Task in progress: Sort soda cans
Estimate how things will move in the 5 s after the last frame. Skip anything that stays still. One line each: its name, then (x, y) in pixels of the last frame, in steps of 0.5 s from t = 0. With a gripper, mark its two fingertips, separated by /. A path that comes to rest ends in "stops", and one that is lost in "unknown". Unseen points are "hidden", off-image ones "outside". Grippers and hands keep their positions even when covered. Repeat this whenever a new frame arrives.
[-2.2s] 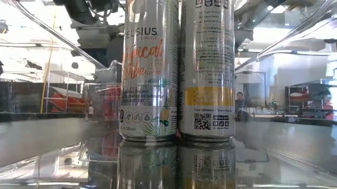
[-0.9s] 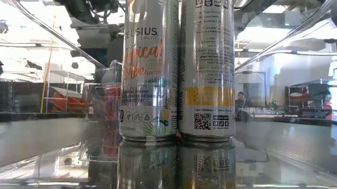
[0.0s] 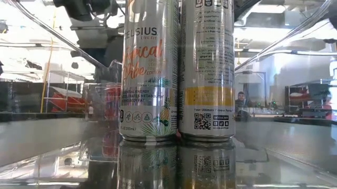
robot's left gripper: (106, 72)/(106, 72) (99, 75)/(99, 75) (99, 75)/(99, 75) (95, 88)/(95, 88) (102, 95)/(102, 95) (107, 91)/(107, 91) (101, 71)/(101, 71) (109, 58)/(109, 58) (97, 68)/(97, 68) (86, 68)/(86, 68) (80, 69)/(80, 69)
robot's right gripper: (159, 80)/(160, 80) (156, 85)/(156, 85) (161, 87)/(161, 87) (167, 54)/(167, 54) (173, 51)/(174, 51) (174, 51)/(174, 52) (207, 53)/(208, 54) (234, 57)/(236, 61) (249, 51)/(252, 56) (228, 64)/(232, 73) (233, 31)/(247, 66)

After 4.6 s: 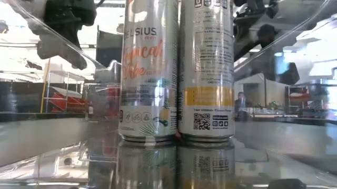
clear plastic bin with Celsius cans: (168, 94) (165, 94) (165, 94) (165, 94) (165, 94) (172, 94) (186, 94) (200, 94) (240, 94) stops
robot's left gripper: (85, 68)/(85, 68) (82, 69)/(82, 69) (85, 70)/(85, 70) (85, 70)/(85, 70) (87, 71)/(87, 71) (87, 71)/(87, 71) (85, 72)/(85, 72) (82, 74)/(82, 74) (85, 76)/(86, 76) (86, 76)/(86, 76) (106, 56)/(106, 55)
robot's right gripper: (224, 64)/(231, 79) (235, 40)/(249, 71) (218, 50)/(230, 73) (218, 55)/(230, 76) (212, 61)/(224, 80) (208, 70)/(217, 82) (209, 74)/(213, 80) (210, 75)/(215, 81) (222, 75)/(226, 79) (234, 75)/(239, 78) (243, 47)/(249, 56)

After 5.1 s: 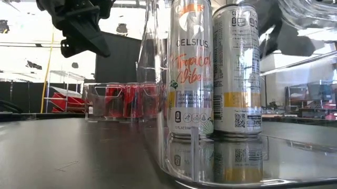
clear plastic bin with Celsius cans: (240, 94) (240, 94) (240, 94) (240, 94) (240, 94) (243, 92) (233, 83) (207, 86) (207, 87) stops
robot's left gripper: (109, 55)/(109, 55) (117, 69)/(117, 68) (123, 66)/(125, 57) (109, 64)/(110, 54) (121, 99)/(122, 96) (149, 93)/(149, 93) (166, 97)/(166, 97) (173, 95)/(173, 95) (178, 90)/(178, 90) (150, 88)/(150, 88) (99, 68)/(99, 68)
robot's right gripper: (242, 49)/(250, 61) (232, 56)/(236, 66) (226, 55)/(224, 62) (264, 51)/(261, 63) (292, 75)/(294, 84) (268, 78)/(269, 78) (264, 91)/(265, 91) (257, 102)/(257, 103) (257, 105)/(257, 106) (265, 86)/(266, 86) (290, 58)/(290, 58)

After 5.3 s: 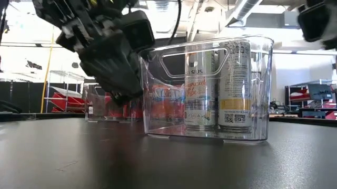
clear plastic bin with Celsius cans: (206, 90) (242, 94) (241, 97) (241, 97) (242, 97) (245, 98) (244, 99) (243, 99) (242, 99) (239, 100) (232, 102)
robot's left gripper: (139, 93)/(139, 93) (196, 100)/(196, 100) (201, 102)/(201, 102) (198, 100)/(198, 100) (200, 98)/(200, 98) (219, 82)/(219, 82) (218, 85)/(218, 85) (217, 85)/(217, 85) (217, 87)/(217, 87) (214, 90)/(214, 90) (210, 95)/(210, 95)
robot's right gripper: (326, 42)/(326, 43) outside (291, 78)/(291, 78) (302, 97)/(302, 97) (284, 99)/(285, 99) (270, 96)/(270, 96) (263, 95)/(264, 95) (277, 93)/(278, 94) (279, 104)/(279, 104) (267, 105)/(267, 105) (257, 103)/(257, 103)

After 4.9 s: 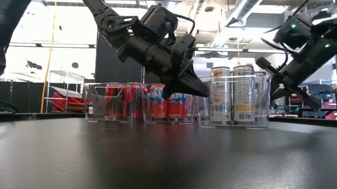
clear plastic bin with Celsius cans: (233, 102) (231, 102) (230, 103) (230, 103) (230, 103) (230, 103) (230, 103) (230, 103) (228, 104) (226, 104) (224, 105)
robot's left gripper: (210, 94)/(210, 94) (210, 95)/(210, 95) (208, 96)/(208, 96) (205, 98)/(205, 98) (203, 95)/(203, 95) (191, 65)/(191, 65) (157, 50)/(157, 50) (154, 52)/(154, 52) (152, 55)/(152, 55) (148, 57)/(148, 57) (146, 59)/(146, 59)
robot's right gripper: (259, 104)/(259, 104) (250, 99)/(250, 99) (241, 101)/(241, 101) (237, 100)/(237, 100) (241, 91)/(241, 91) (251, 75)/(251, 75) (262, 52)/(262, 52) (270, 100)/(270, 100) (244, 108)/(244, 108) (239, 113)/(239, 113) (235, 114)/(235, 114)

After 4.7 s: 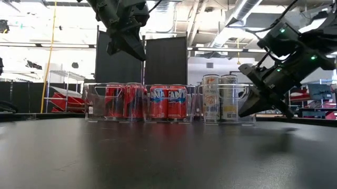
robot's left gripper: (146, 59)/(146, 59) (146, 60)/(146, 60) (132, 56)/(132, 56) (132, 51)/(132, 51) (131, 51)/(131, 51) (129, 53)/(129, 53) (126, 55)/(126, 55) (121, 60)/(121, 60) (113, 54)/(113, 54) (122, 74)/(122, 74) (123, 88)/(123, 88)
robot's right gripper: (238, 114)/(238, 114) (234, 114)/(234, 114) (230, 69)/(230, 69) (256, 77)/(256, 77) (247, 100)/(247, 100) (237, 104)/(237, 104) (228, 102)/(228, 102) (225, 101)/(225, 101) (224, 84)/(224, 84) (223, 52)/(223, 52) (213, 32)/(213, 32)

